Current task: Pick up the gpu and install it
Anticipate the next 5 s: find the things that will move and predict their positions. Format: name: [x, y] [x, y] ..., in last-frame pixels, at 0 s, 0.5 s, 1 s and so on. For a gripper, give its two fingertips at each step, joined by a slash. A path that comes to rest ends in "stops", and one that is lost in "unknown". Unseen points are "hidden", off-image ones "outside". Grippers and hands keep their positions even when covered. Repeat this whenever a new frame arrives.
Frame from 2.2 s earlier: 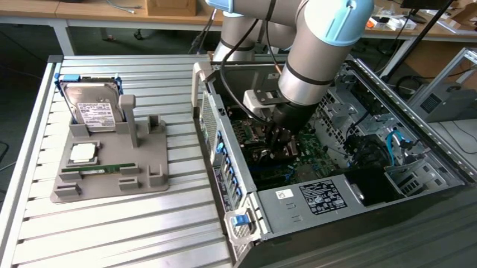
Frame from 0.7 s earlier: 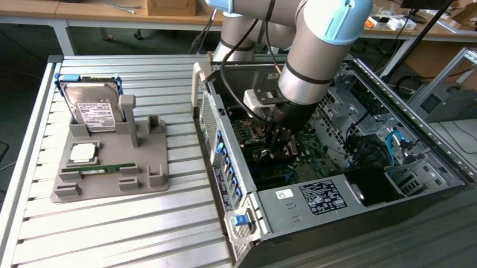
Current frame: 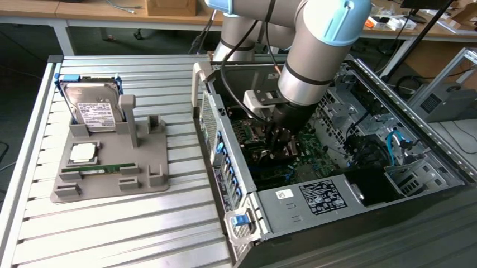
gripper: [265, 154]/[268, 160] [265, 154]/[268, 161] [265, 154]/[268, 161] [264, 152]/[269, 163] [263, 148]/[271, 166] [263, 146]/[272, 167] [265, 143]/[274, 163] [267, 136]/[277, 157] [269, 135]/[277, 153] [270, 140]/[276, 150] [273, 145]/[274, 146]

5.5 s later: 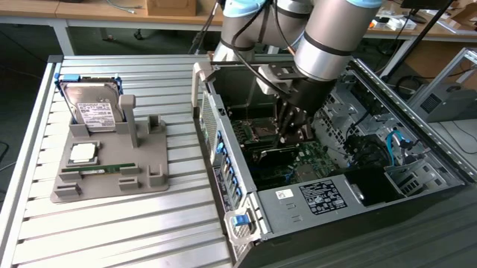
gripper: [276, 145]/[276, 145] [288, 144]/[288, 144] [295, 143]/[295, 143] [297, 143]/[298, 143] [297, 143]/[298, 143] [298, 143]/[298, 143] [294, 143]/[294, 144] [283, 145]/[283, 145] [274, 145]/[274, 145] [268, 143]/[269, 144] [264, 145]/[264, 145]

